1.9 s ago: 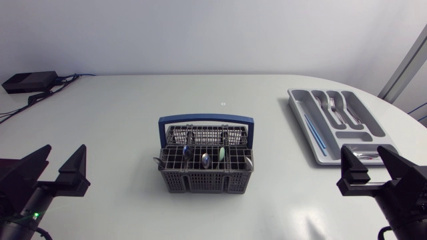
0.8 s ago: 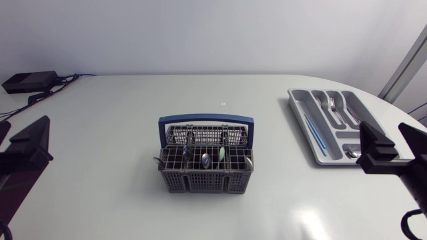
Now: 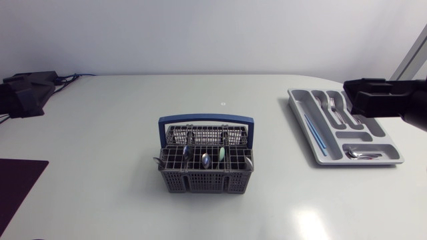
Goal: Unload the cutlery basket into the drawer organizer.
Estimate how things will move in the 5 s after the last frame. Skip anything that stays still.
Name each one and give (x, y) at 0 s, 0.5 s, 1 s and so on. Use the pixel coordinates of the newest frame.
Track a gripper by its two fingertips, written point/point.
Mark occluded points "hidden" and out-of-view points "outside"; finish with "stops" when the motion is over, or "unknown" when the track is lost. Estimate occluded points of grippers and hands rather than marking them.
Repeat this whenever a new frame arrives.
robot's left gripper: (19, 97)/(62, 92) (51, 102)/(94, 99) (81, 119)/(122, 118) (96, 146)/(136, 138) (129, 159)/(166, 144) (141, 164)/(175, 147) (143, 175)/(171, 160) (153, 173)/(163, 167) (160, 168)/(161, 167) (162, 164)/(162, 164) (157, 161)/(157, 160)
robot's right gripper: (340, 86)/(383, 87) (314, 102)/(352, 98) (304, 122)/(340, 118) (295, 131)/(331, 126) (288, 136)/(324, 131) (286, 143)/(320, 138) (279, 149)/(313, 143) (274, 154)/(307, 147) (272, 159)/(304, 151) (271, 162)/(303, 153) (269, 163)/(300, 153)

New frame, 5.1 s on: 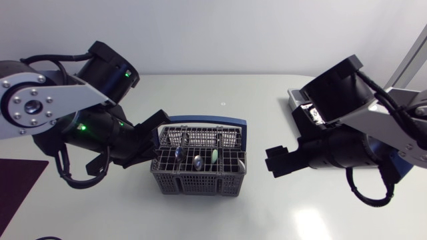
metal teaspoon: (161, 166) (159, 164) (153, 161) (148, 159) (143, 156) (139, 143) (173, 149) (193, 146) (212, 142) (232, 139) (237, 140)
robot's left gripper: (155, 160)/(156, 160) (151, 157)/(152, 156) (147, 155)/(147, 155) (137, 156)/(138, 156) (131, 149)/(131, 149) (126, 137)/(126, 136) (162, 141)/(162, 141) (205, 130)/(206, 129) (219, 131)/(219, 130) (221, 128)/(221, 127) (220, 130)/(226, 122)
robot's right gripper: (269, 163)/(300, 154) (266, 167)/(298, 157) (262, 168)/(294, 157) (262, 168)/(294, 157) (262, 172)/(293, 160) (262, 172)/(292, 155) (253, 179)/(277, 149) (230, 170)/(251, 141) (218, 148)/(233, 128) (220, 138)/(228, 128) (223, 134)/(224, 134)

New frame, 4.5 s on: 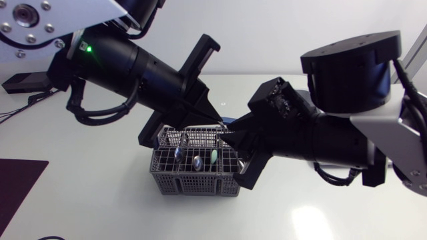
metal teaspoon: (232, 139) (237, 140) (242, 141) (278, 141) (316, 157) (346, 160) (368, 155) (368, 154) (368, 153) (365, 155) (363, 156)
robot's left gripper: (221, 128)/(221, 127) (220, 130)/(226, 122) (199, 133)/(223, 101) (146, 139)/(176, 106) (137, 154)/(169, 127) (145, 152)/(178, 134) (155, 146)/(188, 138) (159, 143)/(191, 144) (166, 146)/(199, 155) (154, 157)/(189, 171) (143, 152)/(179, 170)
robot's right gripper: (220, 138)/(228, 128) (223, 134)/(224, 134) (231, 144)/(231, 144) (272, 141)/(272, 141) (308, 156)/(308, 156) (339, 163)/(339, 163) (359, 158)/(359, 158) (371, 156)/(371, 156) (373, 153)/(373, 153) (371, 156)/(369, 149) (374, 158)/(372, 139)

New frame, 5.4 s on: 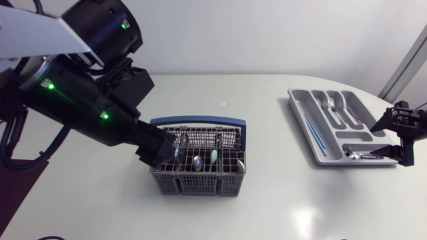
robot's left gripper: (139, 147)/(171, 165) (150, 141)/(179, 154) (156, 147)/(183, 156) (163, 145)/(188, 153) (170, 153)/(192, 157) (172, 155)/(188, 158) (177, 157)/(186, 159) (178, 160)/(183, 160) (182, 159)/(184, 160) (184, 159)/(185, 159) (184, 156)/(186, 156)
robot's right gripper: (369, 157)/(369, 133) (349, 163)/(349, 138) (334, 169)/(333, 142) (321, 184)/(320, 156) (318, 190)/(317, 160) (316, 193)/(315, 163) (316, 195)/(315, 165) (315, 195)/(315, 165) (315, 197)/(314, 167) stops

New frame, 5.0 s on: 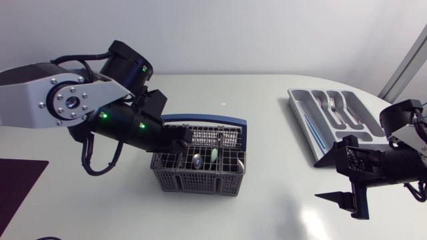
metal teaspoon: (180, 156) (180, 150) (179, 143) (177, 137) (186, 140) (213, 156) (236, 163) (244, 155) (246, 155) (247, 158) (287, 150)
robot's left gripper: (184, 156)/(186, 156) (179, 145)/(181, 145) (176, 137)/(178, 137) (169, 131)/(171, 131) (180, 133)/(180, 133) (214, 155)/(215, 155) (239, 156)/(240, 156) (245, 153)/(246, 153) (246, 152)/(247, 152) (233, 142)/(262, 145) (190, 122)/(232, 114)
robot's right gripper: (315, 199)/(314, 168) (315, 198)/(314, 167) (315, 198)/(315, 167) (317, 199)/(317, 167) (315, 198)/(317, 164) (295, 190)/(298, 152) (263, 195)/(264, 162) (239, 171)/(242, 151) (237, 163)/(238, 156) (238, 160)/(238, 160) (269, 148)/(269, 147)

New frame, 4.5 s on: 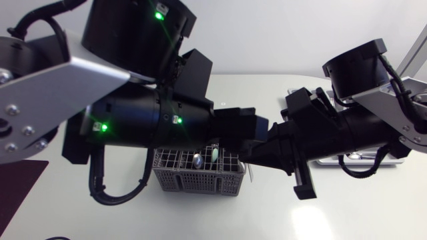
metal teaspoon: (247, 158) (287, 150) (327, 142) (367, 134) (370, 143) (368, 152) (367, 156) (367, 156) (367, 156) (367, 156) hidden
robot's left gripper: (233, 142)/(262, 145) (190, 122)/(232, 114) (168, 141)/(208, 135) (160, 152)/(198, 149) (157, 157)/(194, 155) (158, 161)/(196, 161) (160, 164)/(199, 165) (166, 164)/(201, 174) (170, 160)/(201, 173) (174, 159)/(200, 168) (182, 159)/(200, 165)
robot's right gripper: (238, 160)/(238, 160) (269, 148)/(269, 147) (314, 146)/(314, 146) (357, 138)/(357, 138) (365, 148)/(365, 147) (369, 151)/(369, 147) (372, 153)/(374, 141) (361, 155)/(363, 138) (336, 167)/(337, 148) (315, 179)/(316, 159) (308, 185)/(309, 164)

